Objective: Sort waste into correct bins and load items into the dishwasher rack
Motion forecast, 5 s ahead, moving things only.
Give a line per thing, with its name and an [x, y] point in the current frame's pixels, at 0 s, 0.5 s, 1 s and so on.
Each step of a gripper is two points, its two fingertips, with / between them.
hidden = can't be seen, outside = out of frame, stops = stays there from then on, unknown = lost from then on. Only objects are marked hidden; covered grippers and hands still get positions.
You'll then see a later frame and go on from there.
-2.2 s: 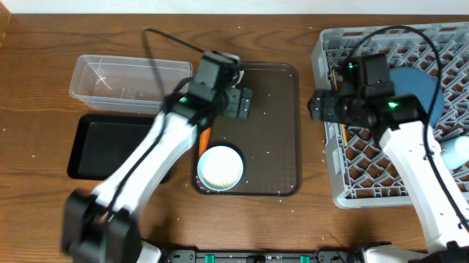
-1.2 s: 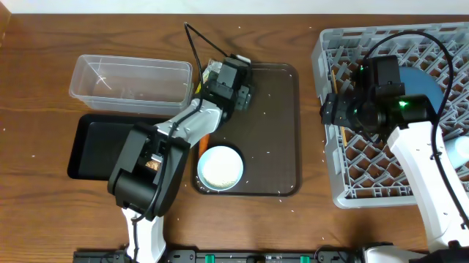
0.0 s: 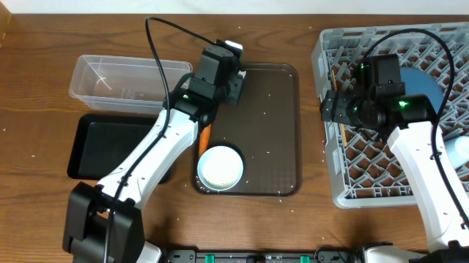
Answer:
crumpled white napkin: [231, 77] hidden hidden hidden hidden hidden [164, 88] [164, 88] [164, 88] [164, 88] hidden
robot's left gripper: [226, 74]/[229, 75] [222, 83]/[244, 90] [225, 89]/[237, 93] [227, 82]/[227, 82] [173, 71]/[176, 71] [179, 70]/[201, 69] [210, 74]/[232, 82] [214, 74]/[232, 80] [223, 77]/[223, 77] [226, 68]/[227, 69] [166, 60]/[166, 60]

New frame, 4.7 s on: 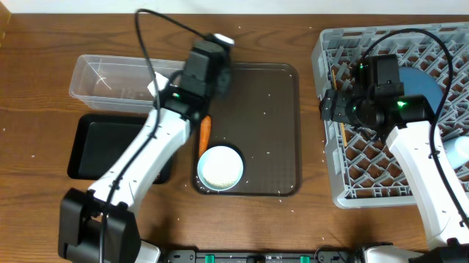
yellow and silver wrapper: hidden [166, 92] [158, 95] stops
orange carrot: [204, 137] [204, 137] [204, 137] [206, 137] [207, 136] [209, 135] [182, 138] [156, 140] [141, 147] [135, 156] [134, 154]
robot's left gripper: [203, 65]/[204, 66] [162, 63]/[164, 61] [157, 75]/[177, 70] [199, 125]/[217, 129] [202, 130]/[218, 133] [207, 133]/[214, 134] [206, 116]/[214, 118] [155, 126]/[164, 123] [125, 155]/[132, 142] [151, 137]/[169, 127] [195, 162]/[215, 166]
robot's right gripper: [322, 105]/[354, 112] [322, 106]/[354, 112] [321, 107]/[354, 114] [321, 107]/[354, 113] [321, 106]/[354, 113] [321, 106]/[355, 113] [321, 106]/[355, 112] [321, 106]/[355, 112] [321, 108]/[355, 115] [320, 107]/[354, 113] [310, 107]/[341, 112]

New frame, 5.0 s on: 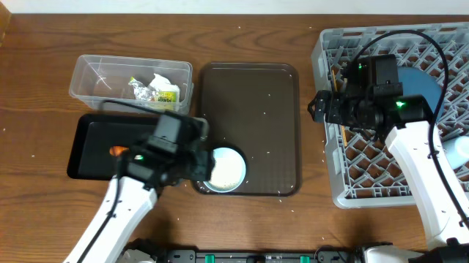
light blue bowl: [223, 169] [223, 169] [223, 169] [223, 169] [188, 156] [162, 140] [150, 133] [141, 132] stops
white rice: [223, 172] hidden hidden hidden hidden hidden [150, 155] [146, 154] [142, 153] stops
robot's left gripper: [195, 162]/[215, 166] [232, 182]/[246, 194] [242, 178]/[249, 185] [240, 183]/[241, 184] [219, 156]/[220, 156] [169, 129]/[169, 129] [159, 130]/[159, 130] [142, 129]/[143, 129] stops

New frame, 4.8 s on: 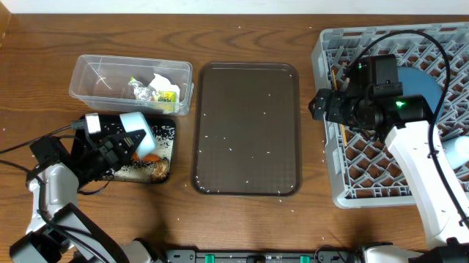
light blue bowl: [138, 134] [139, 134] [140, 134] [142, 134] [182, 139] [234, 114] [292, 87] [313, 88] [325, 95] [337, 102] [339, 104]
robot's left gripper: [144, 133]/[144, 133] [145, 132]/[145, 132] [145, 131]/[145, 131] [148, 132]/[148, 131] [189, 139]/[189, 139] [248, 131]/[249, 131] [299, 80]/[299, 80] [361, 97]/[361, 97] [352, 97]/[353, 96] [333, 94]/[343, 86] [293, 84]/[316, 79]
robot's right gripper: [311, 105]/[343, 113] [311, 105]/[343, 113] [311, 105]/[344, 113] [311, 106]/[344, 113] [311, 104]/[343, 112] [319, 99]/[351, 109] [393, 105]/[423, 131] [393, 109]/[422, 135] [391, 112]/[421, 138] stops

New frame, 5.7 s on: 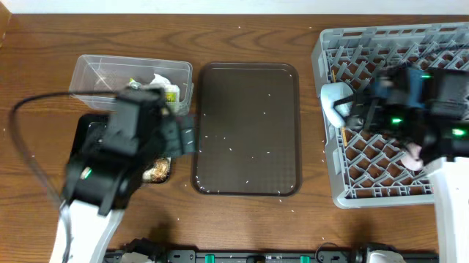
robot's left gripper: [142, 132]/[184, 128] [116, 137]/[162, 131] [116, 137]/[162, 131] [115, 137]/[161, 131] [115, 137]/[161, 131] [115, 137]/[161, 131] [115, 137]/[161, 131] [112, 139]/[158, 132] [89, 158]/[134, 144] [109, 158]/[151, 151] [125, 158]/[163, 152]
robot's right gripper: [327, 107]/[354, 112] [287, 125]/[321, 112] [327, 137]/[372, 120] [342, 125]/[391, 113] [322, 158]/[362, 147] stops

